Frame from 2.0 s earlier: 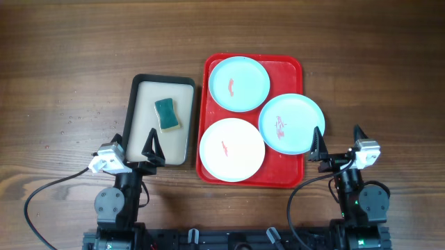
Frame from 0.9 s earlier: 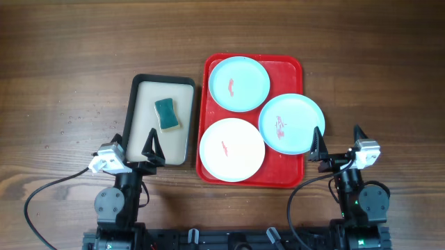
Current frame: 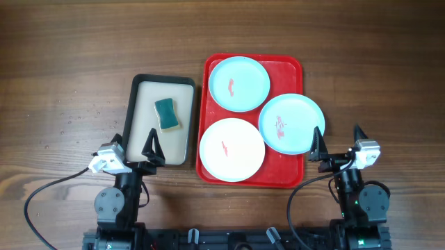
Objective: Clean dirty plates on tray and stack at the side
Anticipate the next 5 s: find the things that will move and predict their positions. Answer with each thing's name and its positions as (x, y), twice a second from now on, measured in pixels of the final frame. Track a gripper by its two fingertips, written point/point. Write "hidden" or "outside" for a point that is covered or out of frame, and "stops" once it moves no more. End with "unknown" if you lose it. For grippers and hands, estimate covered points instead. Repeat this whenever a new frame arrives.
robot's left gripper: (120, 133)/(153, 129) (120, 133)/(153, 129) (120, 133)/(153, 129) (120, 133)/(153, 129) (120, 133)/(153, 129) (120, 133)/(153, 129) (120, 133)/(153, 129) (120, 122)/(154, 125) (128, 107)/(161, 95) (168, 125)/(175, 121) (162, 110)/(171, 106)
robot's right gripper: (317, 128)/(354, 126) (317, 128)/(354, 126) (317, 128)/(354, 126) (317, 128)/(354, 126) (317, 128)/(354, 126) (317, 128)/(354, 126) (317, 128)/(354, 126) (297, 141)/(326, 122) (286, 97)/(312, 100) (290, 119)/(305, 122) (290, 119)/(305, 122)

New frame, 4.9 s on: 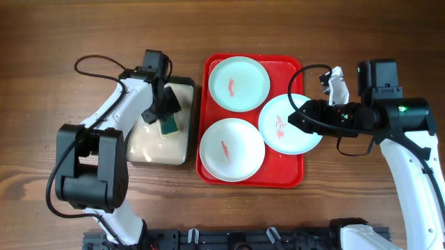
white plate: (232, 149) (232, 149) (232, 149) (233, 142) (234, 138) (235, 137) (236, 134) (238, 134) (241, 136) (245, 122) (248, 117)
light blue plate: (291, 124) (291, 124) (291, 124) (295, 118) (298, 115) (298, 114) (299, 113) (300, 112) stops
mint green plate: (239, 84) (239, 84) (239, 84) (240, 81) (241, 79) (242, 78) (243, 75) stops
green and yellow sponge: (168, 120) (167, 123) (165, 118) (186, 112) (205, 125) (211, 138) (212, 135) (202, 132) (161, 130) stops
robot's left gripper: (157, 119)/(175, 112) (153, 110)/(173, 102) (168, 132)/(168, 132) (173, 109)/(173, 109) (237, 139)/(237, 139) (216, 130)/(217, 130) (235, 140)/(235, 140) (204, 128)/(204, 127) (159, 131)/(166, 129) (140, 126)/(171, 110) (140, 126)/(171, 110)
robot's right gripper: (290, 119)/(305, 122) (298, 120)/(312, 122) (266, 148)/(278, 147) (263, 140)/(263, 140) (265, 136)/(265, 136) (265, 137)/(266, 137) (268, 137)/(268, 137) (268, 138)/(268, 138) (277, 125)/(277, 125) (269, 111)/(270, 111) (271, 108)/(271, 108)

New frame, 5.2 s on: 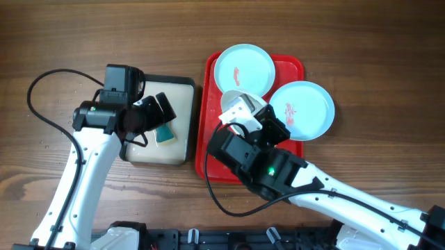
white plate: (249, 118) (253, 122) (224, 133) (373, 92) (371, 102) (370, 110) stops
light blue plate: (301, 110) (301, 110) (301, 110) (301, 110) (301, 110) (298, 112) (282, 118) (266, 125) (253, 131) stops
green and yellow sponge: (163, 130) (163, 130) (163, 130) (163, 130) (163, 130) (163, 130) (164, 133) (164, 136) (164, 139) (161, 139) (159, 137)
robot's left gripper: (140, 126)/(171, 110) (140, 126)/(171, 110) (141, 126)/(172, 110) (141, 126)/(172, 110) (141, 126)/(172, 110) (141, 126)/(172, 110) (141, 126)/(172, 110) (142, 124)/(173, 108) (168, 139)/(168, 139) (159, 126)/(159, 125) (157, 143)/(167, 139)
robot's right gripper: (269, 106)/(269, 106) (268, 105)/(268, 105) (253, 122)/(254, 121) (397, 118)/(397, 118) (366, 94)/(377, 103) (326, 104)/(331, 105) (321, 119)/(321, 119) (280, 131)/(289, 131) (284, 121)/(296, 120) (285, 122)/(296, 121) (285, 125)/(297, 124)

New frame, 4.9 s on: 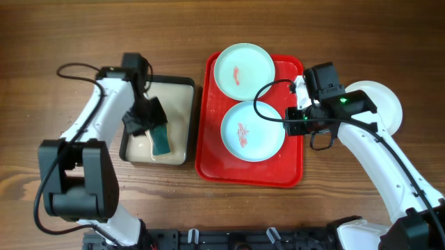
light blue plate: (253, 131) (253, 131) (253, 130) (252, 128) (251, 125) (250, 124) (249, 129) (254, 125) (263, 116) (268, 109) (272, 104)
mint green plate: (245, 72) (245, 72) (245, 72) (245, 69) (245, 67) (245, 64) stops
green and yellow sponge: (159, 140) (161, 128) (234, 113) (232, 117) (230, 121) (228, 124) (228, 125) (205, 127) (168, 130) (154, 131) (154, 131)
robot's left gripper: (148, 132)/(163, 126) (163, 130)/(163, 130) (233, 106)/(233, 106) (226, 130)/(226, 130) (259, 130)/(259, 130) (241, 112)/(241, 112) (254, 124)/(254, 124) (216, 119)/(216, 119) (150, 123)/(157, 120) (139, 117)/(172, 103) (139, 117)/(172, 102)
robot's right gripper: (285, 125)/(297, 124) (288, 116)/(302, 117) (281, 126)/(283, 126) (279, 128)/(279, 128) (280, 129)/(280, 129) (280, 129)/(280, 129) (281, 130)/(281, 130) (279, 130)/(279, 130) (295, 115)/(296, 115) (291, 108)/(291, 108) (297, 100)/(297, 99)

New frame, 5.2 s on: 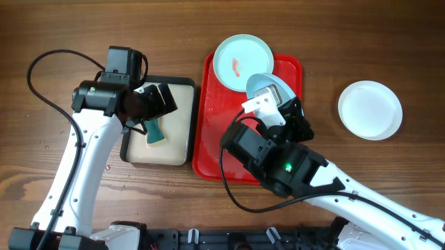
light blue plate: (274, 103) (276, 104) (337, 112) (373, 112) (371, 109) stops
mint green plate: (243, 63) (243, 63) (243, 63) (243, 63) (242, 63) (240, 72) (254, 114) (253, 128) stops
green and yellow sponge: (154, 131) (154, 131) (154, 131) (154, 131) (154, 131) (154, 131) (154, 131) (154, 131) (159, 131) (163, 135) (165, 141)
robot's left gripper: (139, 117)/(172, 102) (139, 117)/(172, 102) (139, 117)/(173, 103) (139, 117)/(173, 103) (139, 116)/(173, 102) (139, 117)/(173, 102) (139, 117)/(173, 102) (139, 119)/(172, 104) (158, 143)/(158, 143) (158, 121)/(163, 118) (154, 129)/(167, 124)
robot's right gripper: (297, 99)/(297, 99) (299, 97)/(299, 97) (412, 123)/(412, 123) (320, 62)/(346, 68) (269, 68)/(273, 67) (268, 74)/(269, 74) (294, 112)/(294, 112) (284, 118)/(297, 118) (285, 124)/(297, 123) (285, 124)/(298, 123) (289, 122)/(308, 123)

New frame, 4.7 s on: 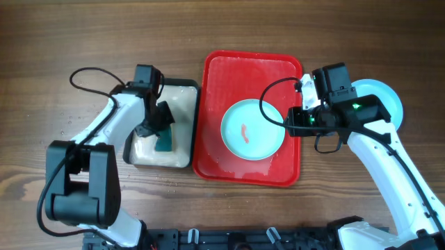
mint green plate: (252, 129) (252, 129) (253, 129) (252, 127) (251, 125) (250, 123) (250, 122) (250, 123) (254, 124) (260, 119) (261, 115)
green and yellow sponge: (164, 138) (165, 144) (194, 111) (207, 111) (217, 118) (226, 125) (227, 122) (207, 116) (164, 129) (158, 134) (158, 135)
robot's left gripper: (162, 126)/(162, 125) (167, 141)/(168, 140) (184, 100)/(184, 100) (254, 116)/(254, 116) (243, 116)/(243, 116) (224, 128)/(224, 128) (262, 115)/(262, 115) (220, 112)/(220, 112) (157, 118)/(158, 118) (134, 117)/(170, 102) (131, 117)/(167, 101)
robot's right gripper: (285, 124)/(298, 124) (290, 120)/(308, 121) (280, 122)/(289, 123) (281, 123)/(281, 123) (280, 124)/(280, 124) (279, 125)/(279, 125) (280, 125)/(280, 125) (280, 126)/(280, 126) (281, 125)/(281, 125) (297, 117)/(297, 117) (283, 113)/(284, 113)

